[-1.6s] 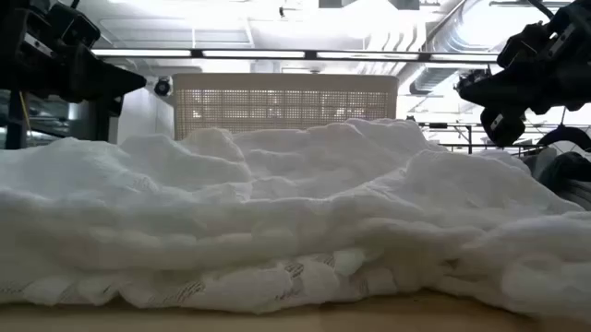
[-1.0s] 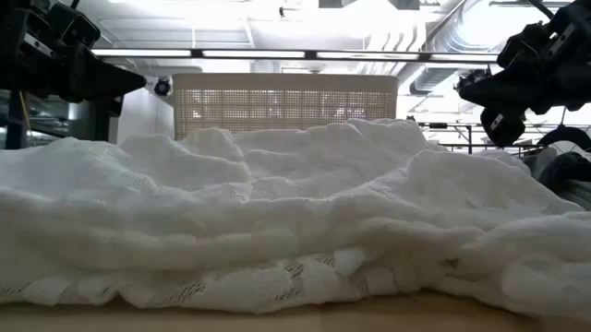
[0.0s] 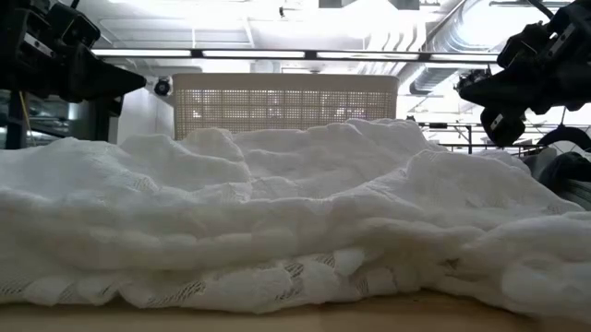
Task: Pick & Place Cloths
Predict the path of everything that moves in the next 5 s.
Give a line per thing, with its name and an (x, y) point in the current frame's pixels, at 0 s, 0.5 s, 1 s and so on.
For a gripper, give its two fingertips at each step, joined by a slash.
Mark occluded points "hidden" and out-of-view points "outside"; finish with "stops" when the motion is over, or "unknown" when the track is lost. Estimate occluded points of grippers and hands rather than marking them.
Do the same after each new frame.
robot's right gripper: (460, 98)/(460, 98) (460, 98)/(460, 98) (460, 97)/(460, 97) (456, 86)/(456, 86) (457, 72)/(457, 72) (453, 40)/(453, 40) (430, 9)/(430, 9) outside (370, 5)/(370, 5) outside (360, 33)/(355, 48)

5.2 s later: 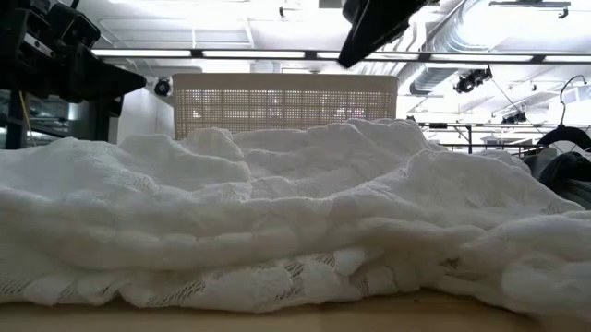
white lace cloth: (295, 219) (295, 219) (296, 219) (296, 218) (296, 217) (296, 218) (296, 219) (296, 219) (296, 219) (294, 222) (277, 185)
robot's right gripper: (361, 54)/(346, 71) (375, 103)/(343, 108) (323, 156)/(300, 148) (311, 169)/(303, 166) (311, 171)/(310, 171) (317, 166)/(304, 170) (317, 121)/(293, 129) (352, 14)/(301, 51) (367, 164)/(302, 159) (368, 283)/(307, 245) (363, 293)/(348, 283)

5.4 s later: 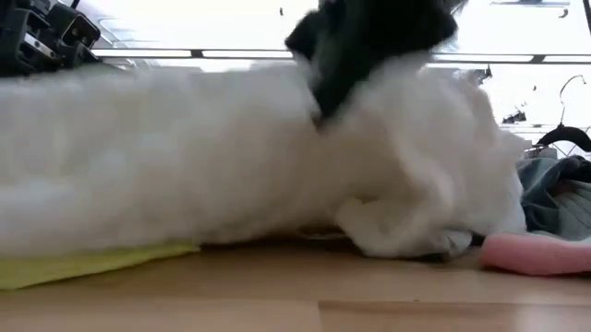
white lace cloth: (263, 155) (242, 100) (257, 78) (269, 43) (292, 20) (299, 28) (302, 54) (304, 84) (301, 112) (297, 140) (295, 160)
robot's right gripper: (308, 103)/(306, 104) outside outside outside outside outside outside outside (294, 64)/(294, 64) (297, 91)/(298, 91) (306, 104)/(306, 104)

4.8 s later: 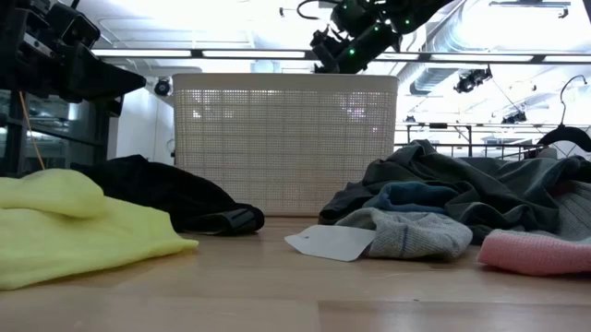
white lace cloth: (295, 157) (294, 164) (293, 171) (293, 173) (293, 176) stops
robot's left gripper: (143, 85)/(143, 85) (143, 85)/(143, 85) (143, 85)/(143, 85) (143, 85)/(143, 85) (143, 85)/(143, 85) (143, 85)/(143, 85) (143, 85)/(143, 85) (143, 85)/(143, 85) (143, 85)/(143, 85) (143, 85)/(143, 85) (142, 61)/(141, 60)
robot's right gripper: (302, 99)/(303, 100) (303, 102)/(303, 102) (296, 117)/(297, 118) (296, 117)/(300, 119) (295, 106)/(301, 111) (295, 90)/(306, 100) (306, 62)/(315, 74) (325, 53)/(331, 66) (319, 49)/(323, 63) (323, 41)/(329, 56) (332, 39)/(338, 57)

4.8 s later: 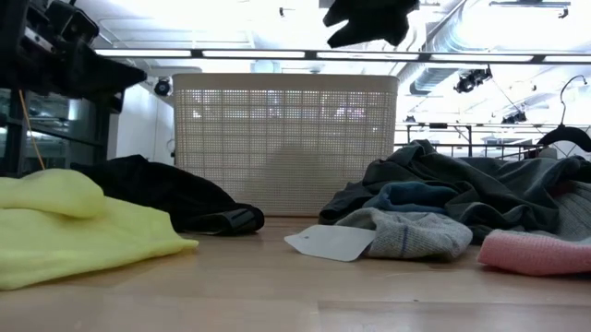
robot's left gripper: (144, 73)/(144, 73) (143, 55)/(127, 39) (83, 58)/(50, 23) outside outside outside outside outside outside outside outside
robot's right gripper: (326, 26)/(332, 45) (333, 41)/(341, 58) (344, 21)/(353, 36) (351, 7)/(359, 26) outside/(366, 18) (365, 3)/(369, 24) (374, 18)/(378, 37) (380, 24)/(383, 43) (382, 27)/(384, 45) (388, 35)/(390, 53) (387, 35)/(390, 53)

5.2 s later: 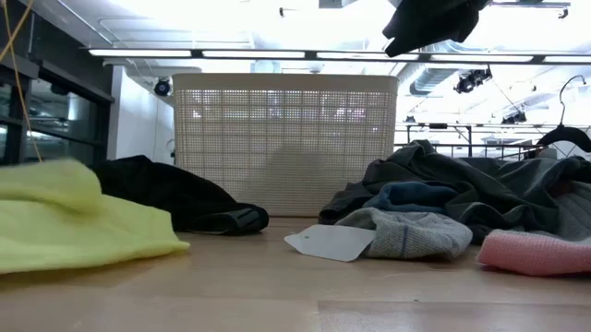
yellow cloth: (71, 221) (64, 229) (58, 77) hidden (231, 4) (255, 15) (286, 30) (313, 33) (322, 31) (313, 30) (300, 35)
robot's right gripper: (387, 35)/(390, 53) (388, 34)/(390, 52) (388, 35)/(390, 52) (382, 26)/(384, 45) outside outside outside outside outside outside outside

